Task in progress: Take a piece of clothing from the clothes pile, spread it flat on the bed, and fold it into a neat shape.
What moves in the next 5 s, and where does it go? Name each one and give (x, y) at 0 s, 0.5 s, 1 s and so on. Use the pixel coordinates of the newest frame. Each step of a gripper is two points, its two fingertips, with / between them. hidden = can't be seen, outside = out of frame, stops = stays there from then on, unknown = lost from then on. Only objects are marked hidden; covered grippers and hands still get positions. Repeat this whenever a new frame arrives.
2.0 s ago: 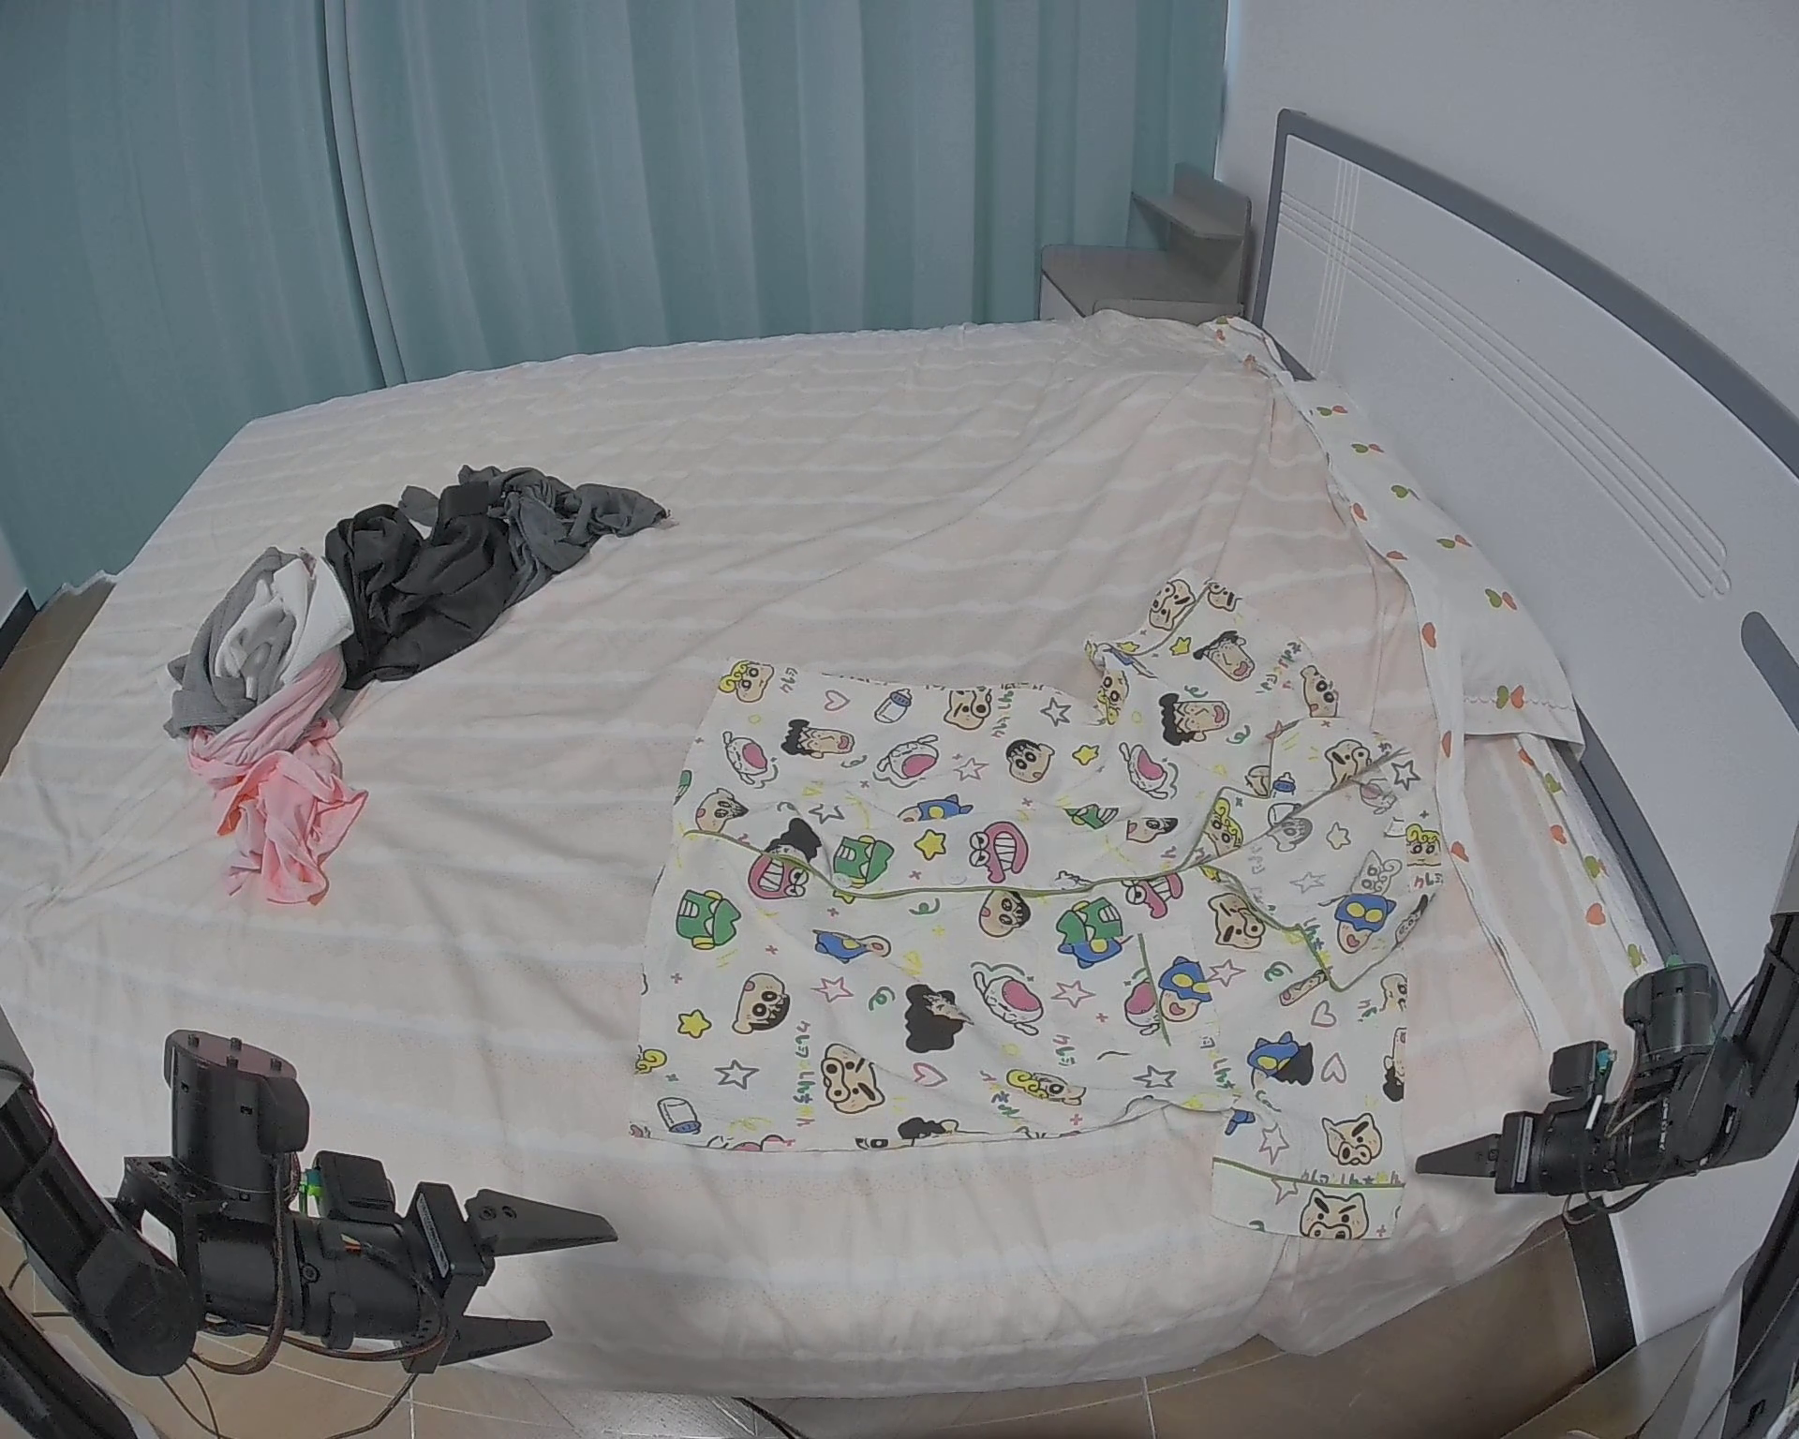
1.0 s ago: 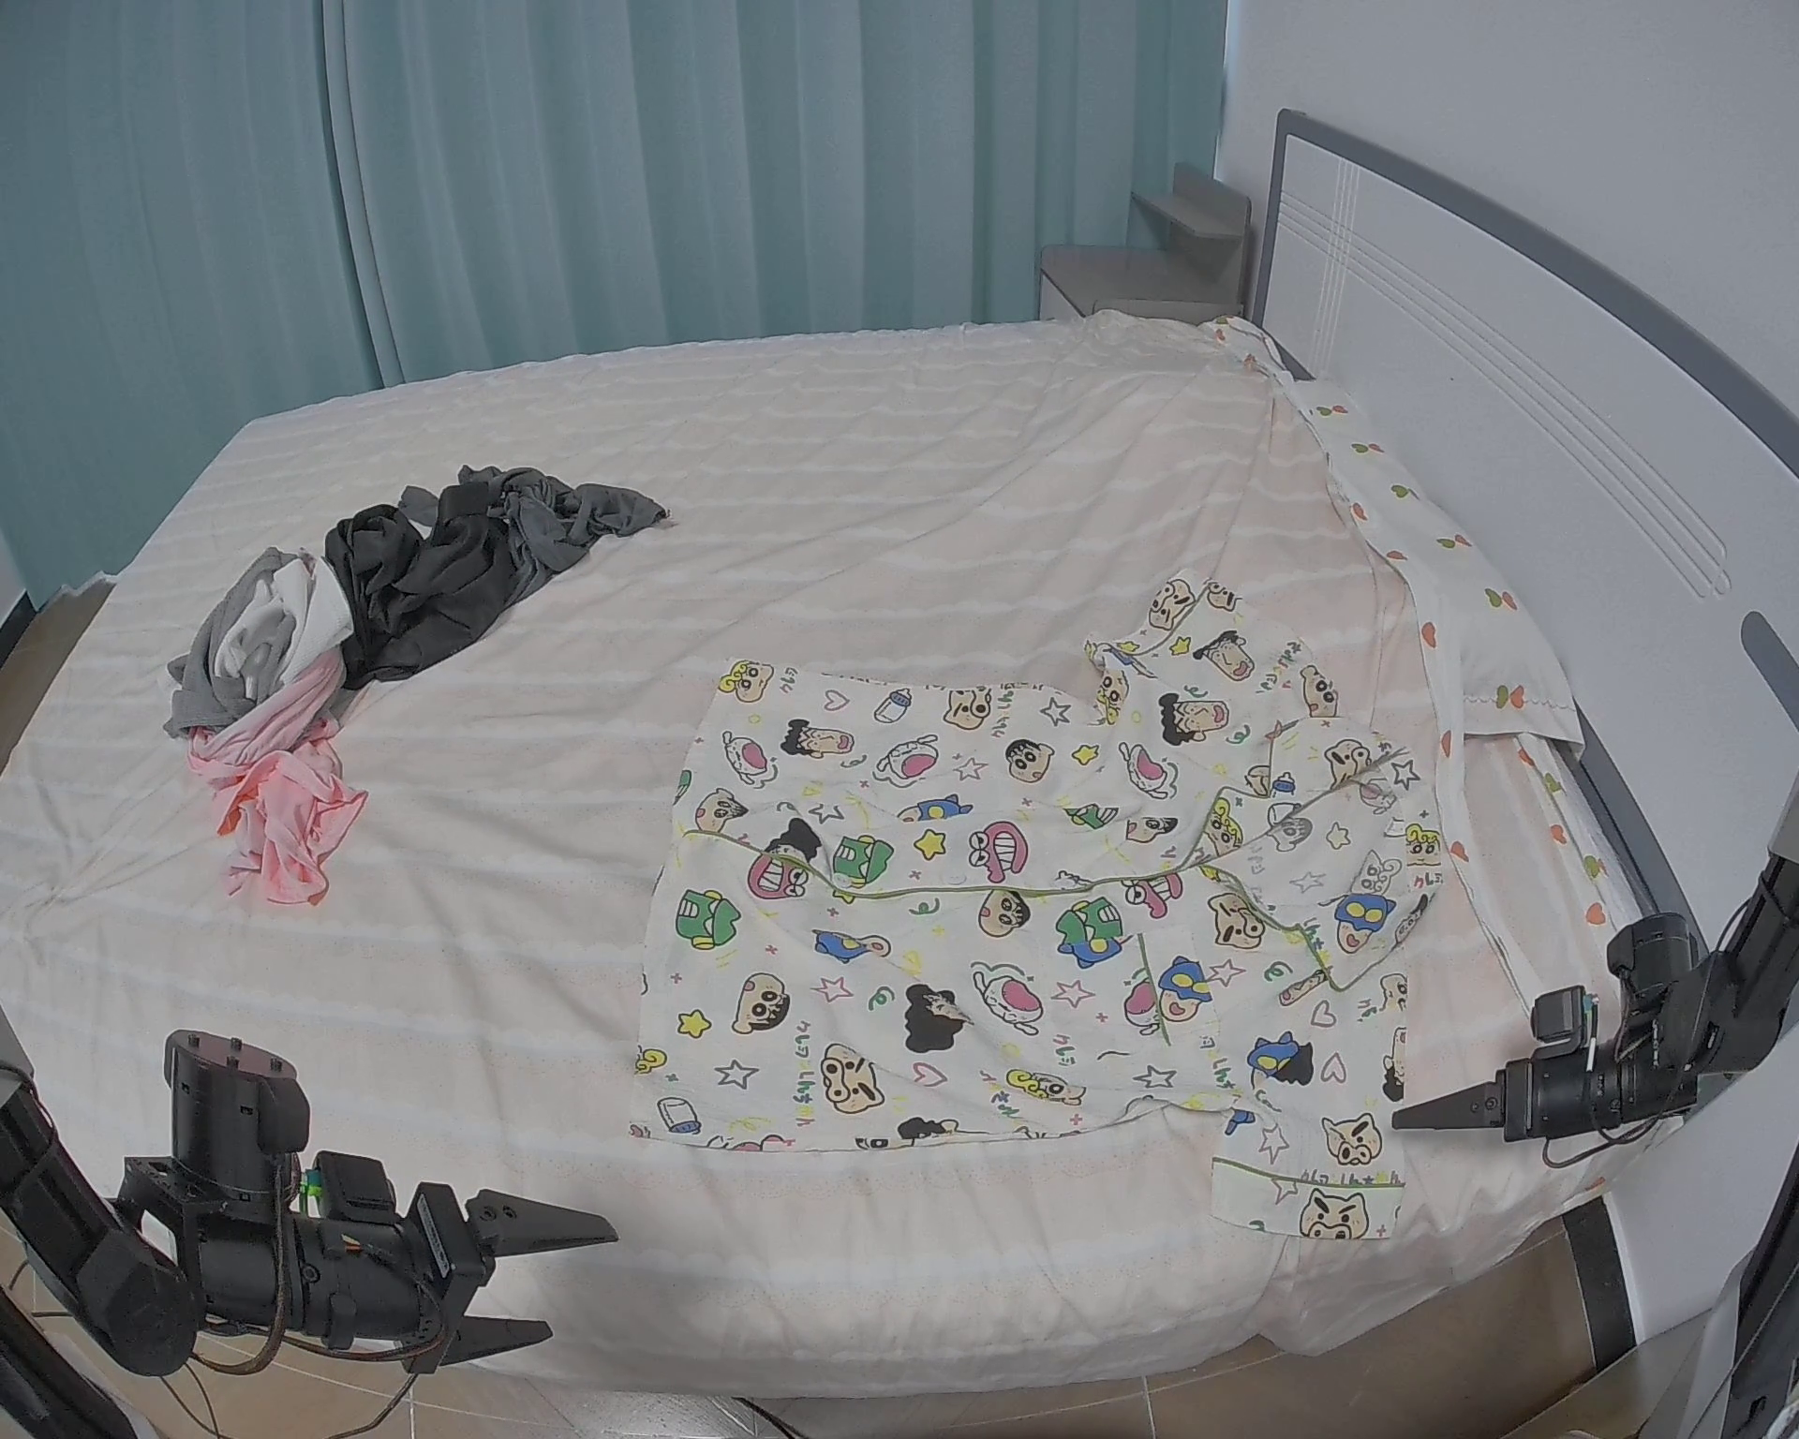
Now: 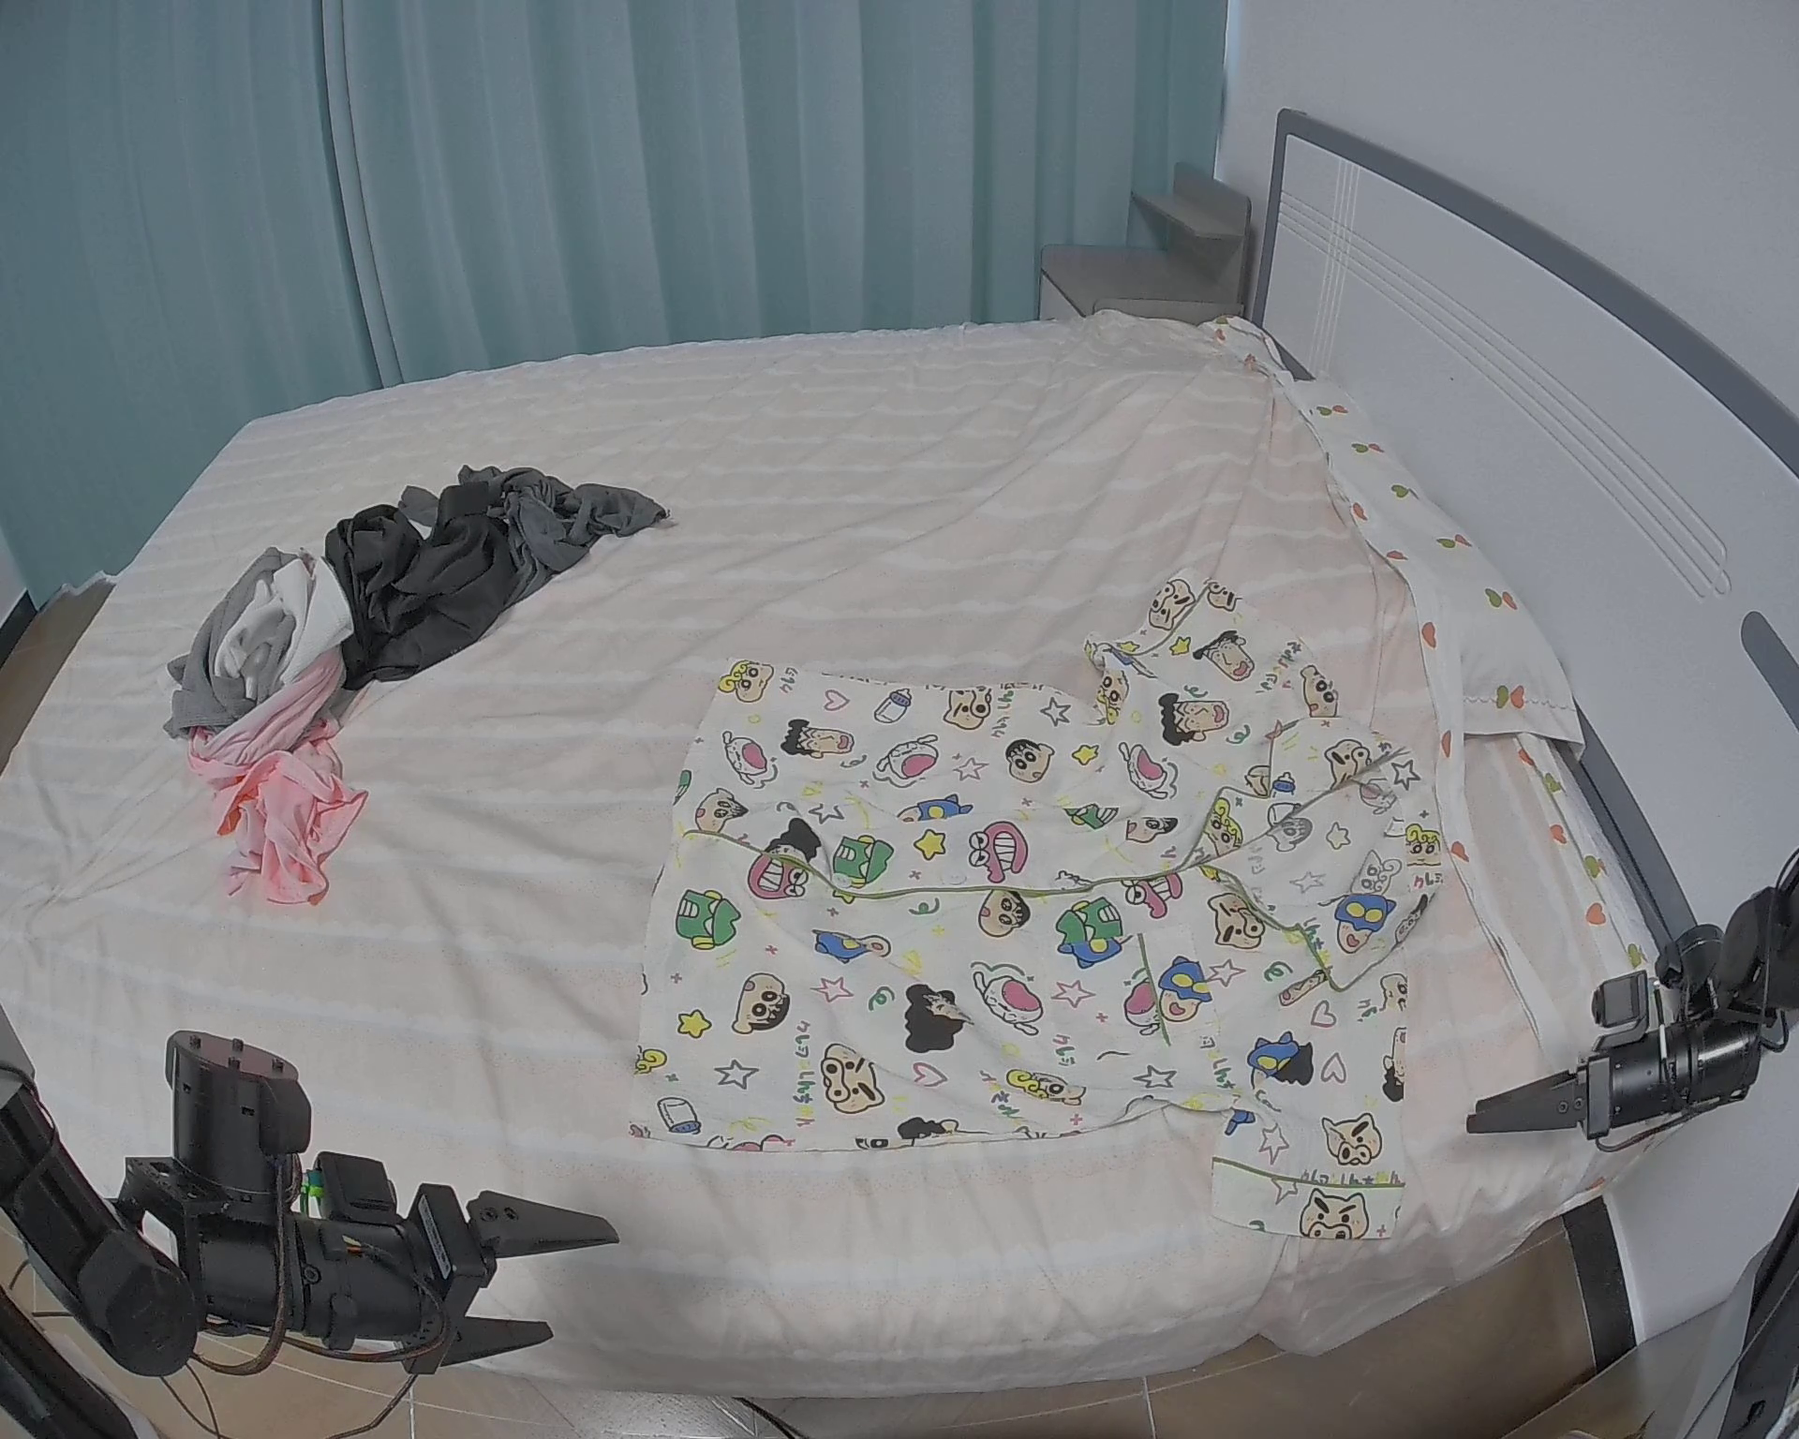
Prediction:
robot's right gripper: (1468, 1122)/(1476, 1108) (1472, 1237)/(1452, 1235) (1460, 1187)/(1448, 1178) (1405, 1088)/(1421, 1051) (1364, 1145)/(1390, 1105) (1375, 1130)/(1378, 1127) (1408, 1169)/(1410, 1167) (1381, 1150)/(1415, 1115) (1312, 1153)/(1348, 1123) (1358, 1164)/(1360, 1162) (1421, 1184)/(1423, 1182)

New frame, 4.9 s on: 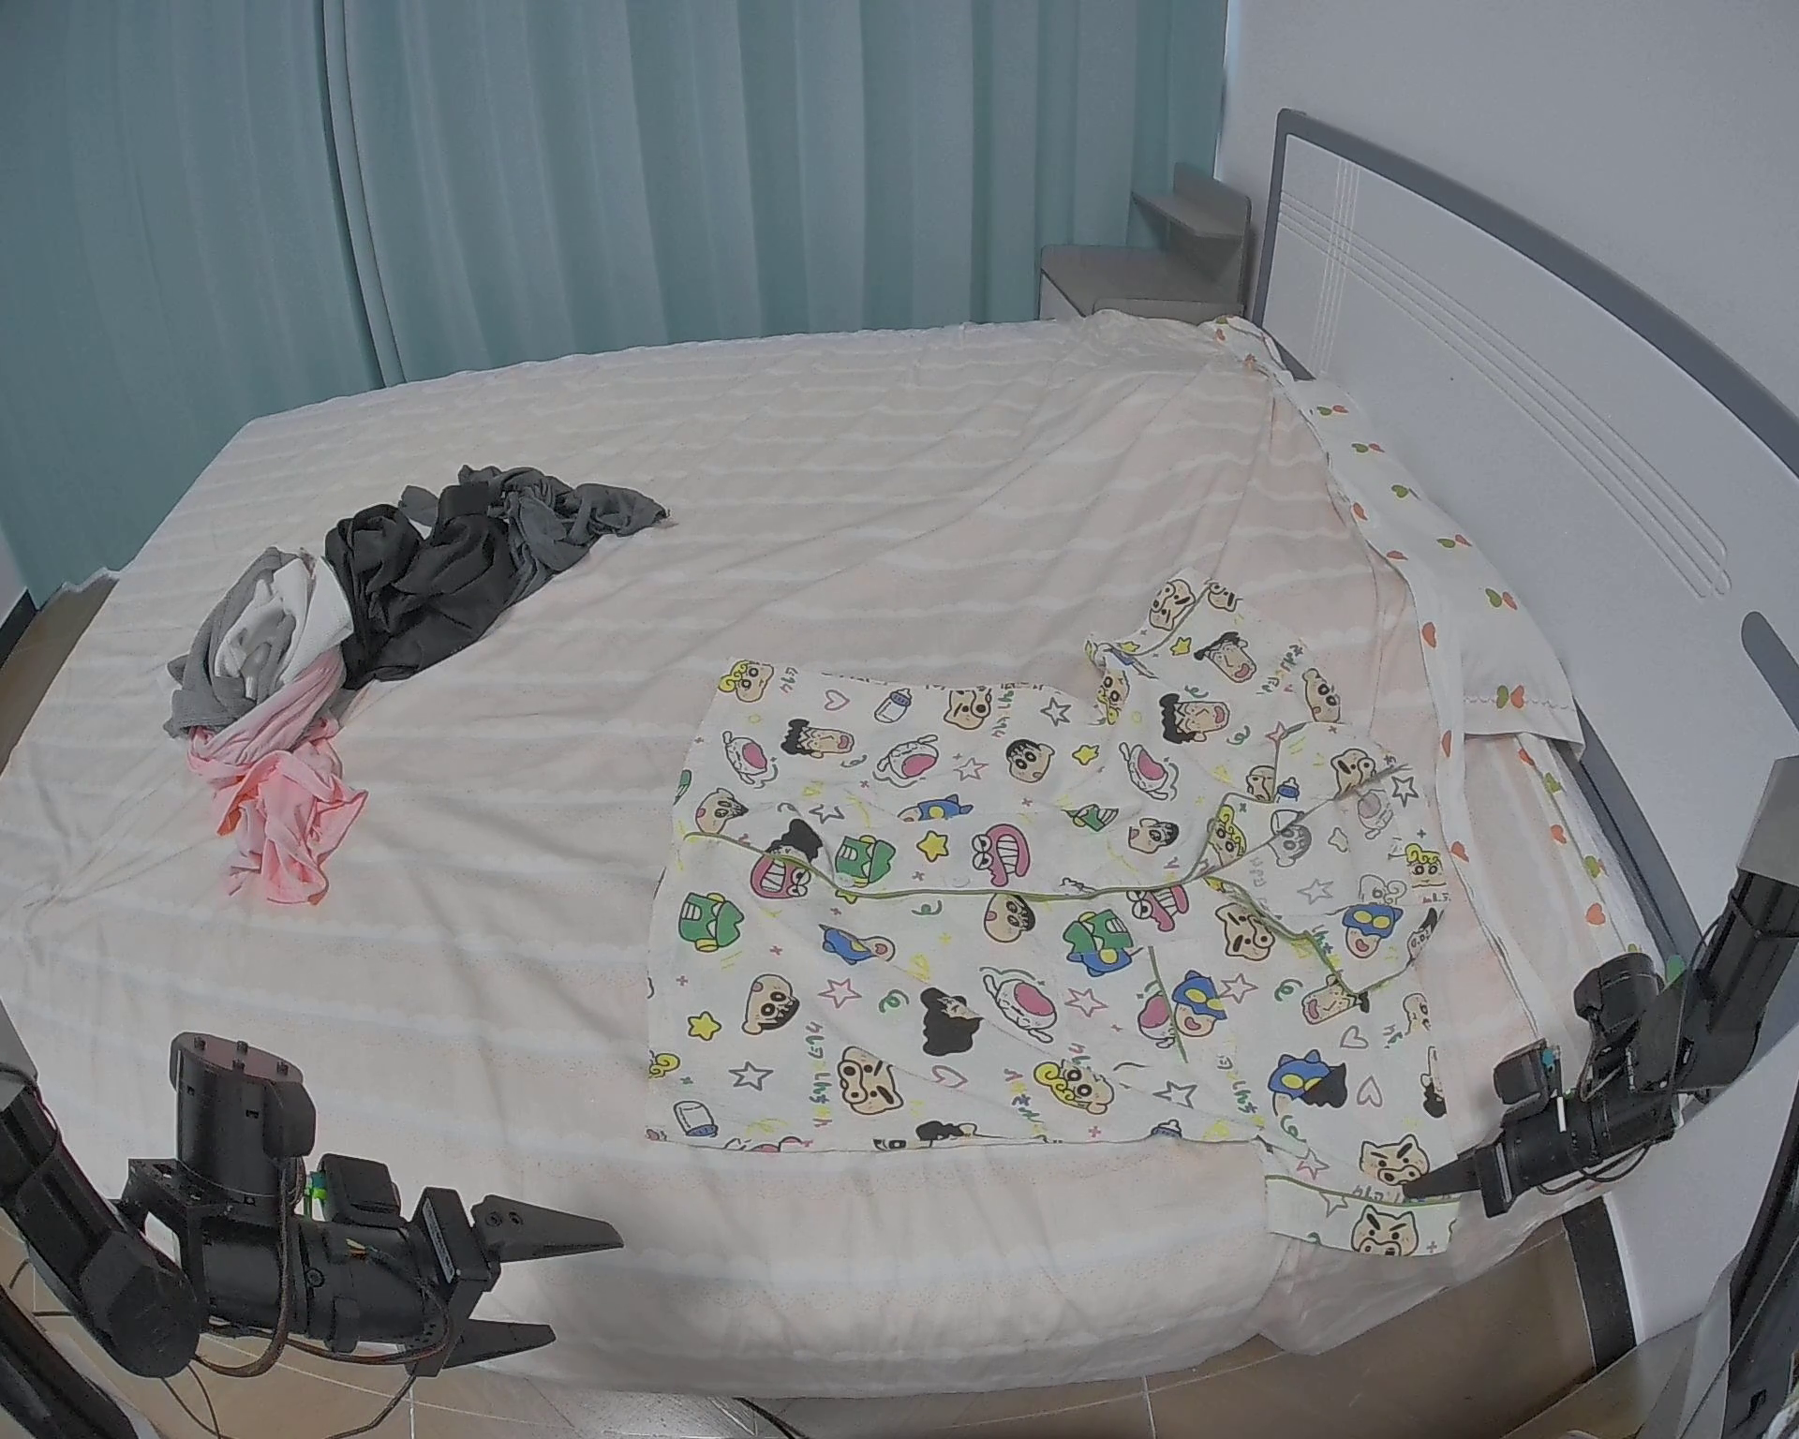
cartoon-print pajama shirt: (1074, 916) (1076, 919) (1078, 921) (1079, 922) (1079, 922) (1077, 923) (1070, 931) (1061, 951) (1057, 967) (1055, 970) (1054, 985)
robot's left gripper: (551, 1330)/(611, 1239) (551, 1286)/(612, 1188) (625, 1128)/(717, 1029) (651, 1165)/(760, 1093) (662, 1127)/(769, 1054) (706, 1113)/(714, 1109) (677, 1154)/(683, 1151) (654, 1202)/(660, 1199) (647, 1233)/(660, 1228) (592, 1225)/(715, 1169) (573, 1114)/(697, 1043)
robot's right gripper: (1411, 1181)/(1413, 1179) (1421, 1192)/(1423, 1190) (1410, 1188)/(1412, 1186) (1404, 1190)/(1406, 1189) (1402, 1197)/(1404, 1195) (1401, 1198)/(1403, 1196) (1401, 1203)/(1403, 1201) (1406, 1221)/(1407, 1219) (1412, 1234)/(1414, 1232) (1412, 1233)/(1455, 1182) (1443, 1159)/(1479, 1109)

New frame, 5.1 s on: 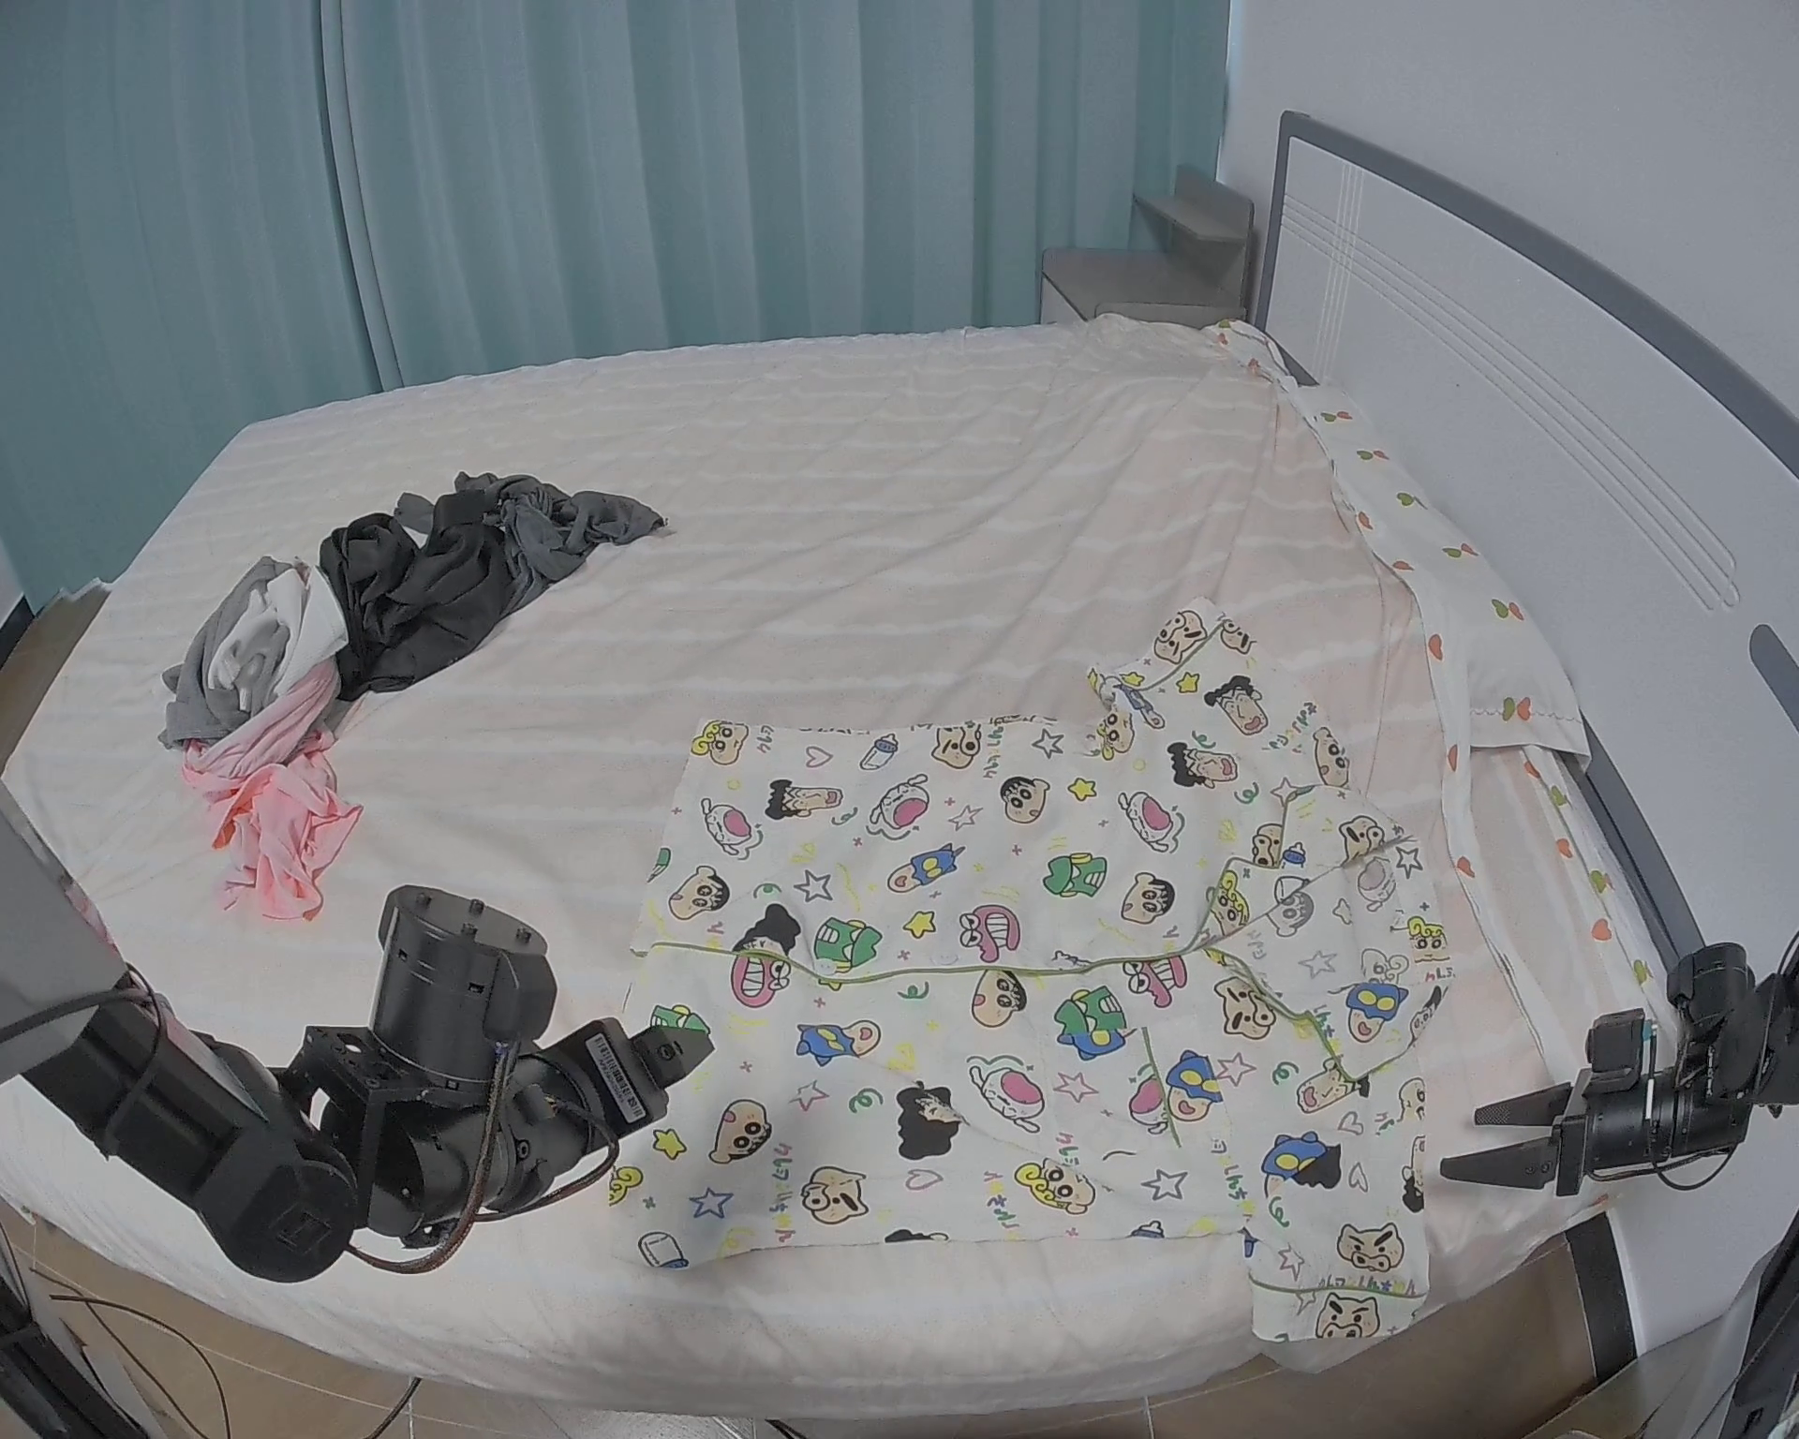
cartoon-print pajama shirt: (1054, 989) (1057, 1074) (1057, 1079) (1057, 1079) (1057, 1079) (1057, 1079) (1057, 1079) (1056, 1064) (1054, 1039) (1052, 983) (1051, 944)
robot's left gripper: (571, 1111)/(695, 1039) (562, 1114)/(685, 1042) (553, 1118)/(671, 1045) (527, 1132)/(630, 1059) (518, 1158)/(613, 1089) (514, 1164)/(608, 1093) (507, 1160)/(600, 1087) (508, 1161)/(600, 1087) (536, 1179)/(622, 1100) (572, 1239)/(665, 1168) (618, 1219)/(710, 1143)
robot's right gripper: (1441, 1158)/(1477, 1107) (1446, 1118)/(1480, 1074) (1435, 858)/(1464, 887) (1289, 689)/(1364, 708) (1266, 745)/(1349, 745) (1301, 760)/(1309, 760) (1320, 687)/(1324, 688) (1300, 698)/(1380, 720) (1393, 774)/(1468, 825) (1437, 920)/(1494, 966) (1426, 993)/(1474, 1026)

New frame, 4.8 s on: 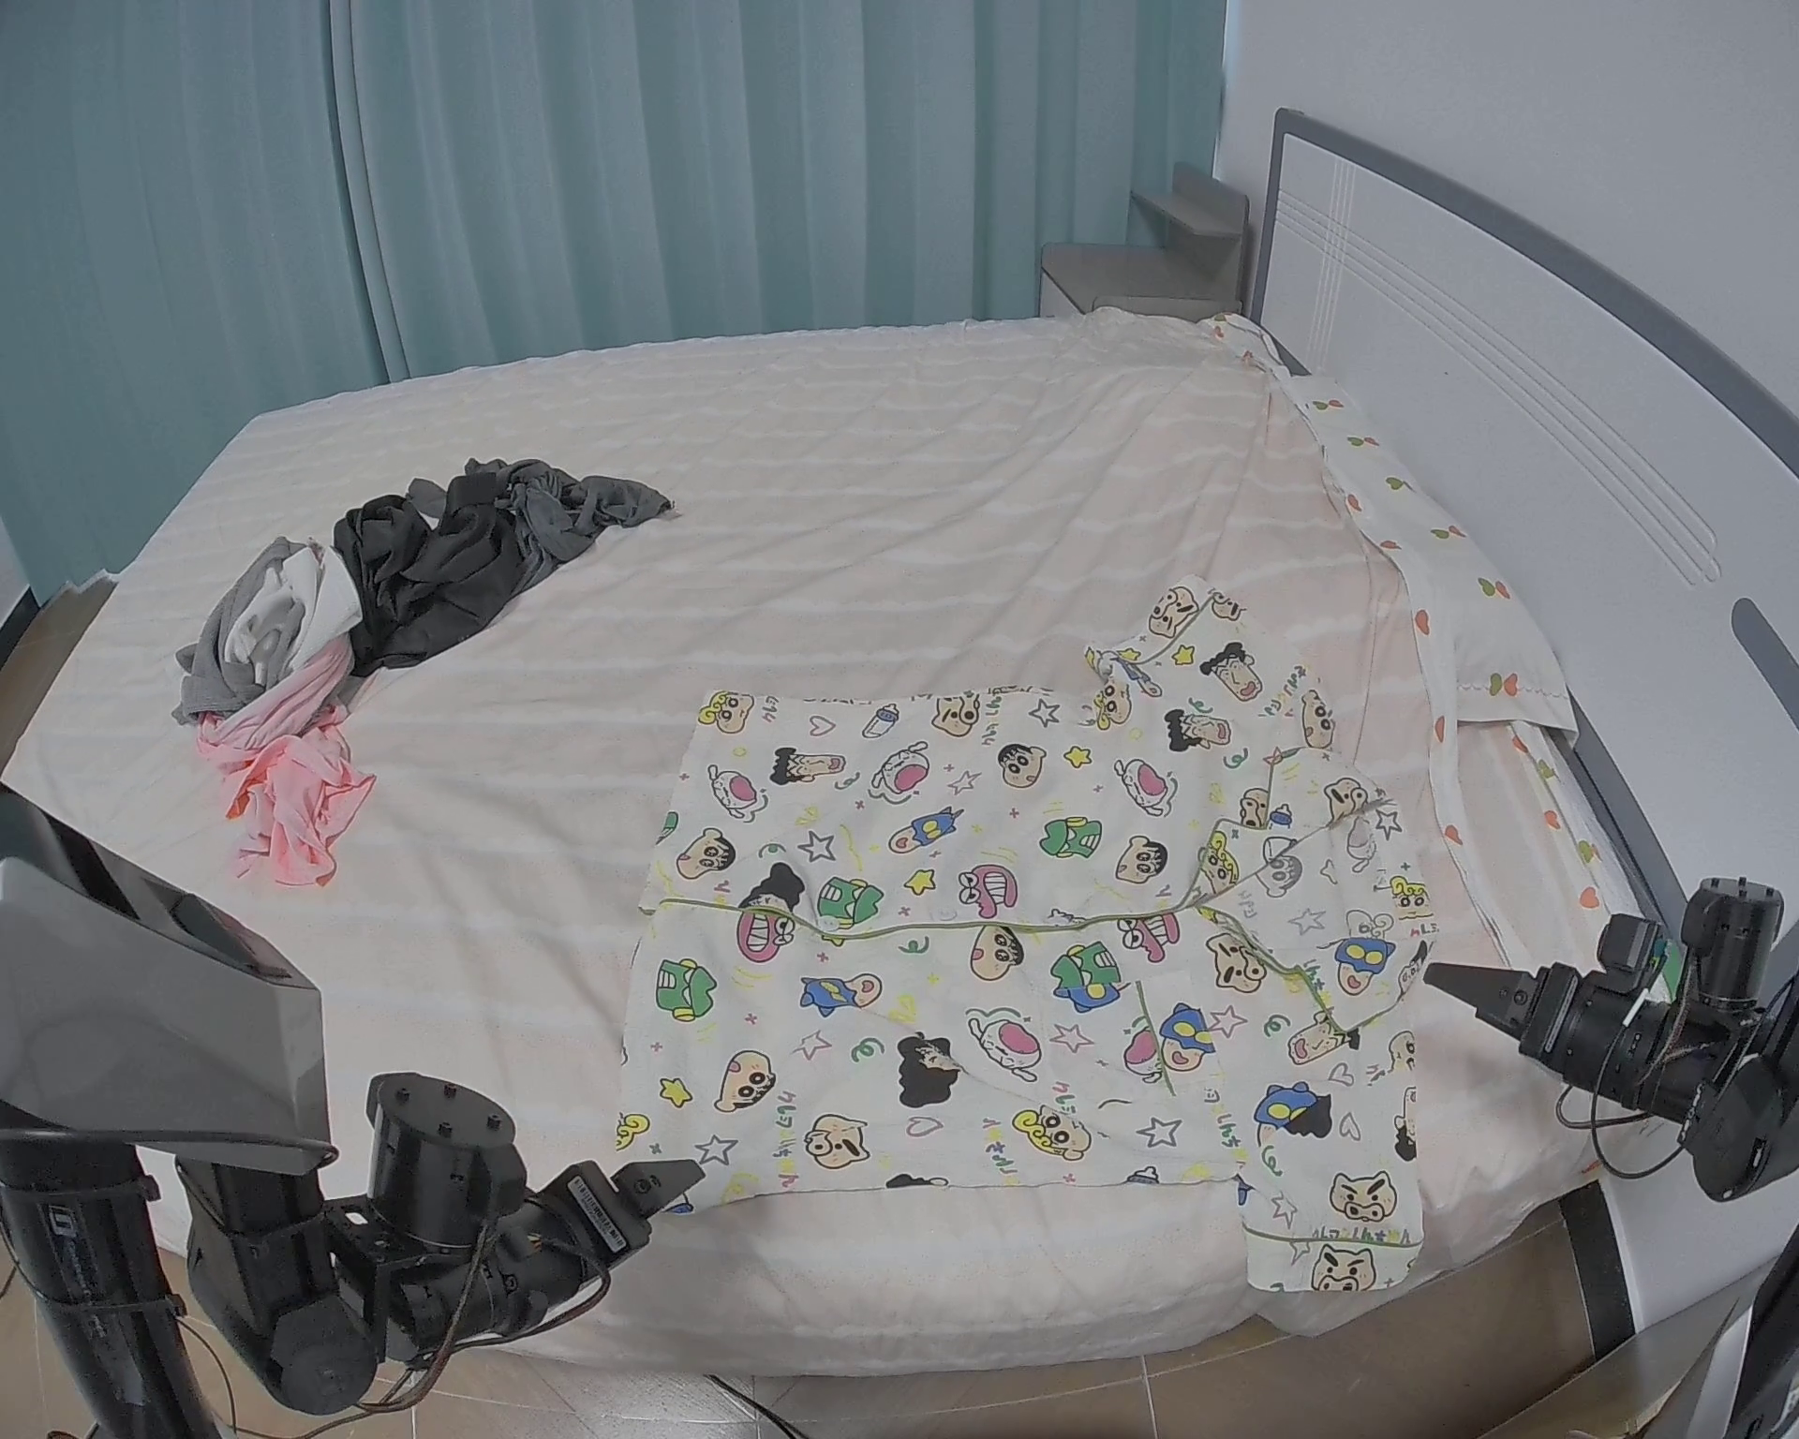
cartoon-print pajama shirt: (1051, 944) (1051, 944) (1051, 944) (1051, 944) (1051, 944) (1051, 944) (1051, 945) (1050, 951) (1047, 961) (1044, 982) (1041, 1002)
robot's left gripper: (603, 1239)/(695, 1166) (621, 1206)/(723, 1138) (672, 1159)/(706, 1138) (666, 1137)/(670, 1134) (677, 1140)/(682, 1138) (680, 1134)/(685, 1130) (679, 1144)/(684, 1141) (673, 1172)/(678, 1170) (664, 1199)/(670, 1196) (647, 1222)/(652, 1219) (652, 1258)/(658, 1255)
robot's right gripper: (1432, 965)/(1482, 1000) (1407, 1037)/(1454, 1066) (1388, 1075)/(1441, 1092) (1385, 1132)/(1448, 1136) (1359, 1207)/(1424, 1186) (1313, 1251)/(1376, 1221) (1337, 1232)/(1340, 1231) (1358, 1230)/(1361, 1229) (1368, 1260)/(1371, 1259) (1381, 1265)/(1384, 1264) (1397, 1299)/(1400, 1298)

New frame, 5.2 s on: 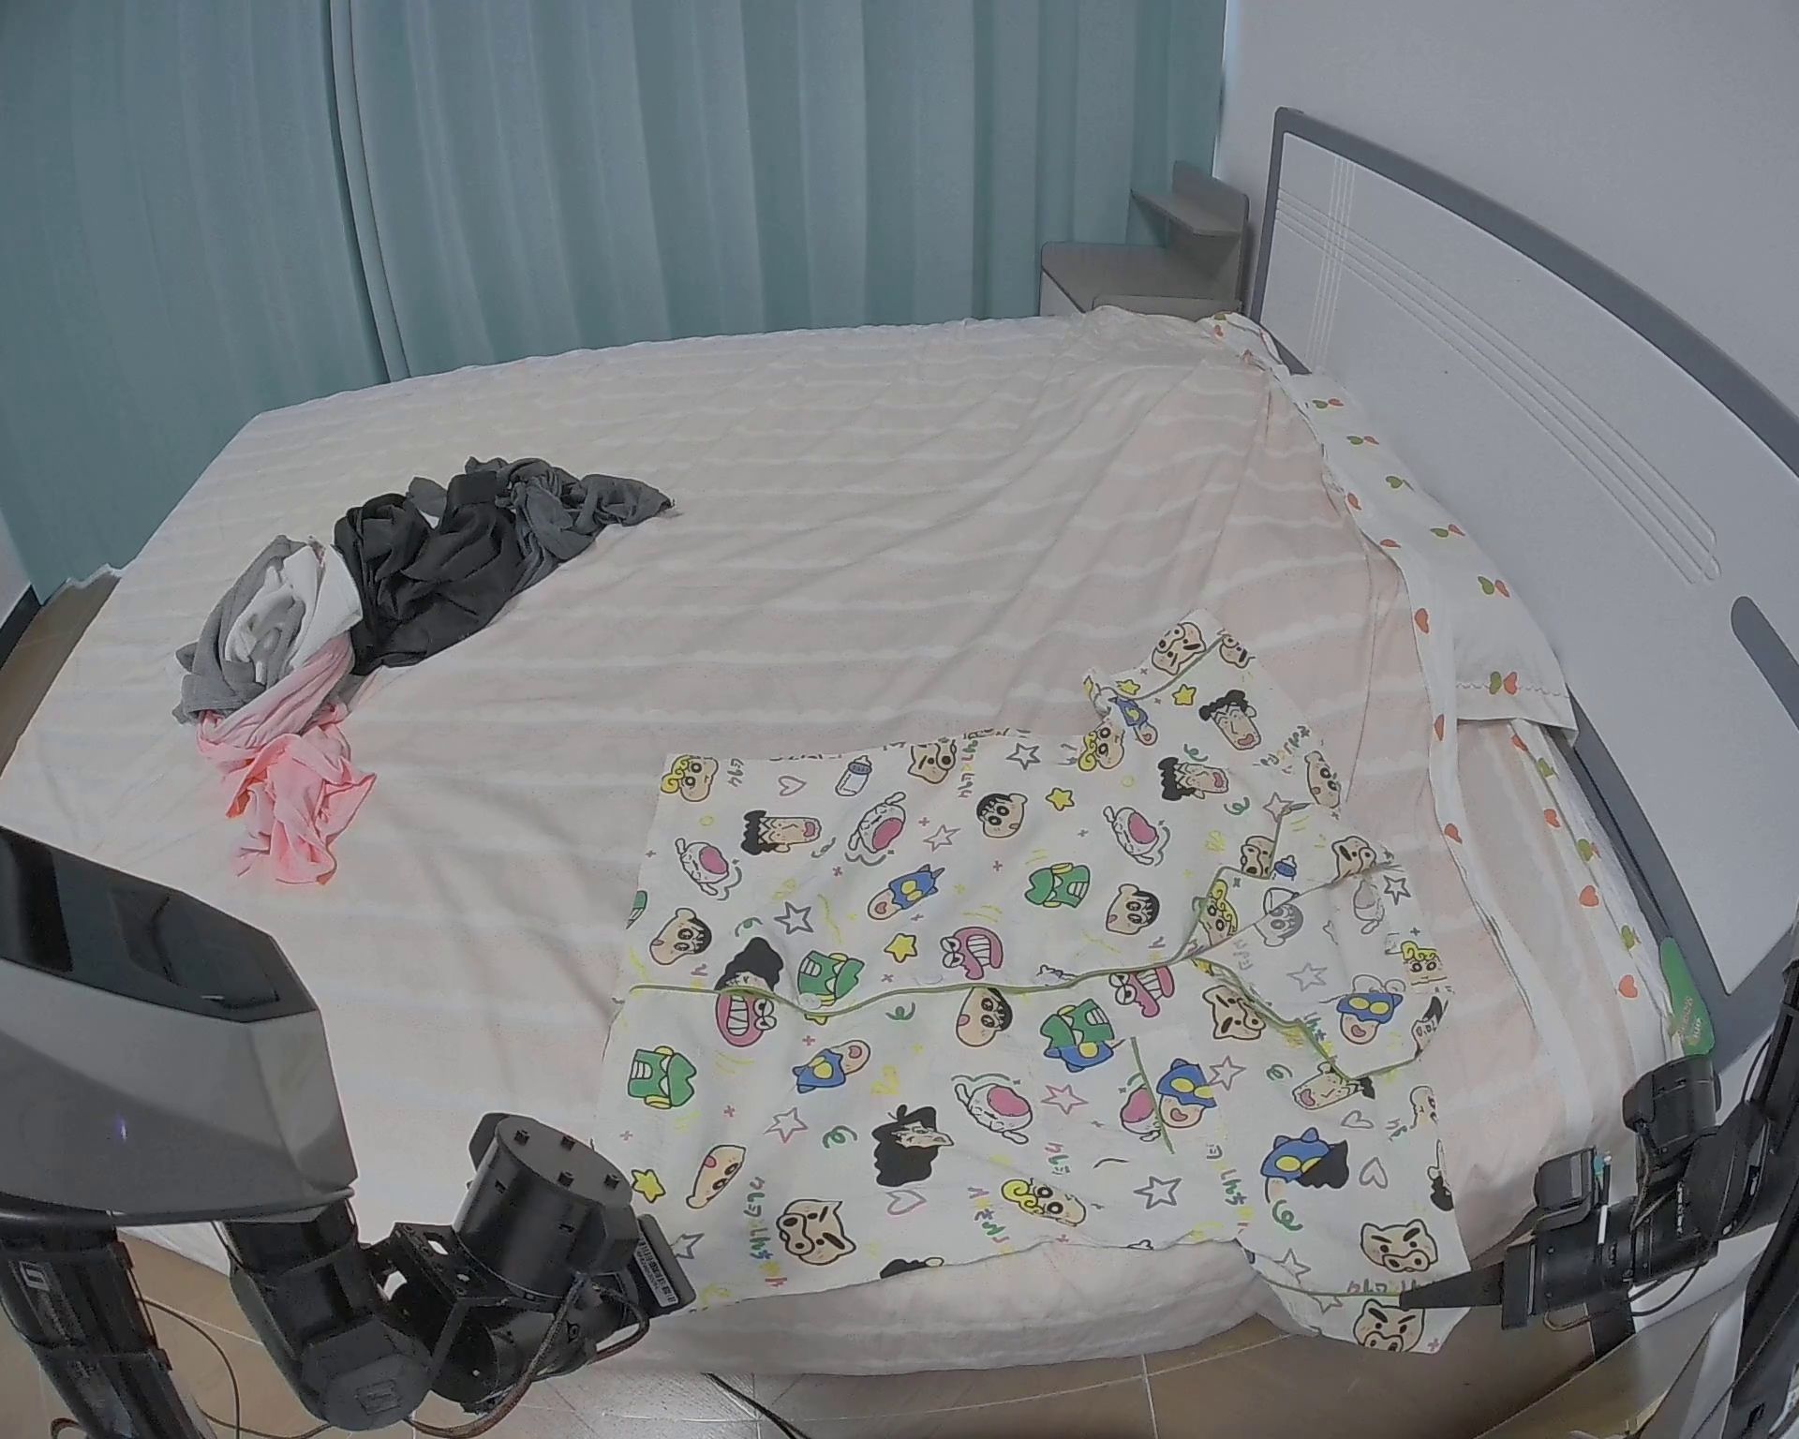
cartoon-print pajama shirt: (1040, 1009) (1046, 986) (1046, 953) (1047, 929) (1048, 905) stops
robot's left gripper: (649, 1254)/(654, 1251) (670, 1126)/(675, 1122) (663, 1052)/(668, 1048) (661, 1027)/(666, 1023) (657, 1004)/(662, 1000) (675, 989)/(680, 985) (598, 988)/(667, 881) (615, 1002)/(685, 895) (678, 1081)/(769, 975) (728, 1105)/(823, 1001) (726, 1059)/(814, 954)
robot's right gripper: (1404, 1292)/(1406, 1291) (1418, 1210)/(1420, 1208) (1430, 1090)/(1432, 1090) (1421, 1021)/(1423, 1020) (1403, 956)/(1405, 956) (1379, 921)/(1380, 922) (1385, 886)/(1386, 888) stops

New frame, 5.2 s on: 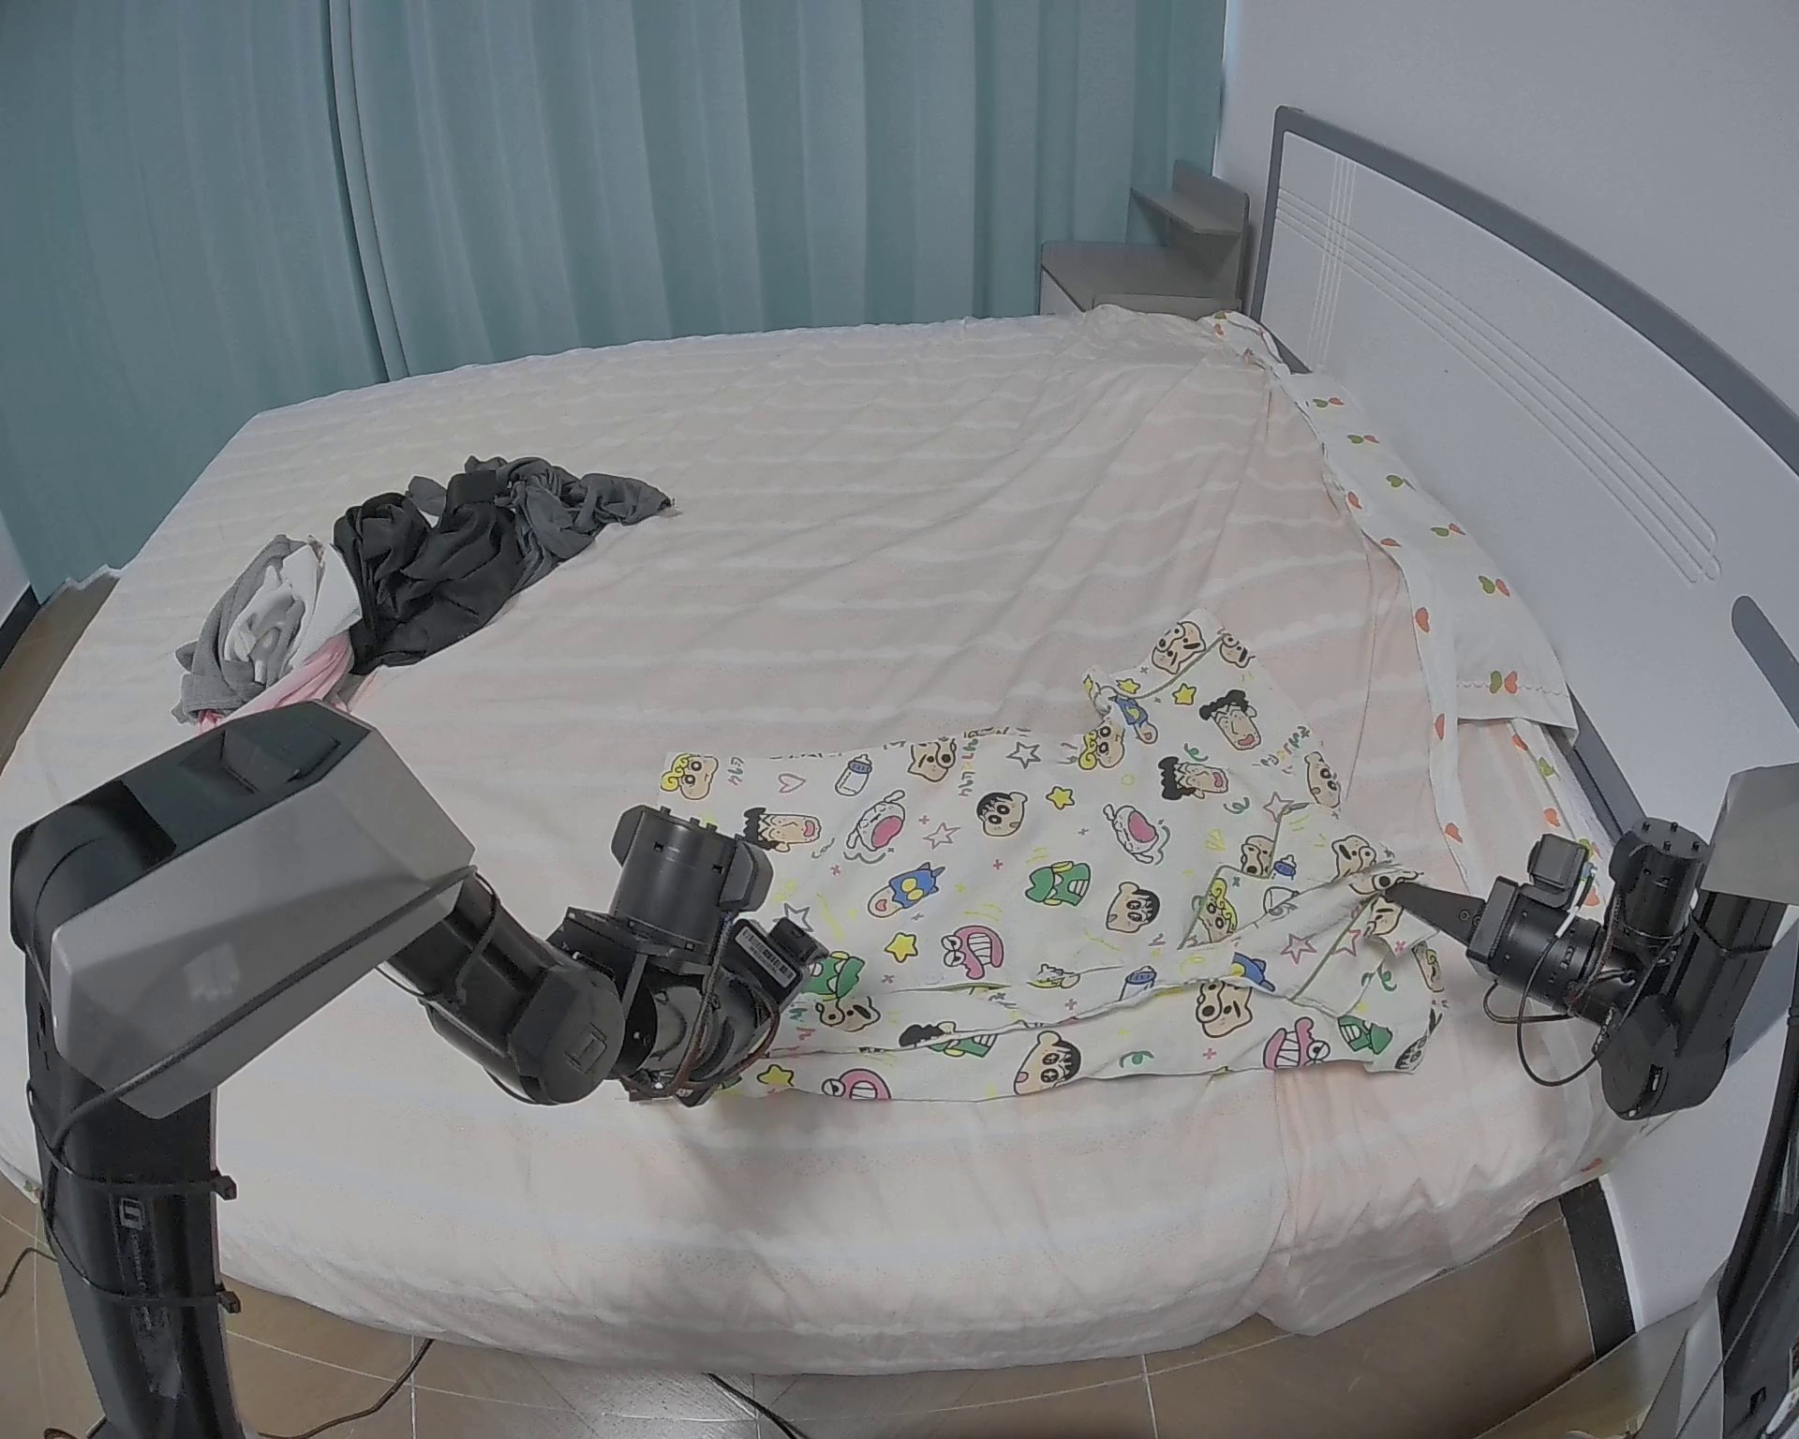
robot's left gripper: (725, 1049)/(811, 942) (704, 983)/(781, 870) (699, 985)/(776, 874) (728, 993)/(806, 874) (756, 1035)/(840, 926) (765, 1047)/(851, 938) (767, 1037)/(858, 933) (697, 907)/(767, 796) (598, 877)/(663, 763) (537, 903)/(604, 782) (519, 942)/(581, 818)
robot's right gripper: (1393, 876)/(1395, 878) (1396, 871)/(1397, 872) (1397, 870)/(1399, 872) (1398, 871)/(1399, 872) (1398, 871)/(1399, 873) (1398, 871)/(1399, 872) (1398, 871)/(1399, 872) (1398, 871)/(1399, 872) (1392, 825)/(1393, 826) (1363, 855)/(1374, 863) (1363, 871)/(1391, 921)

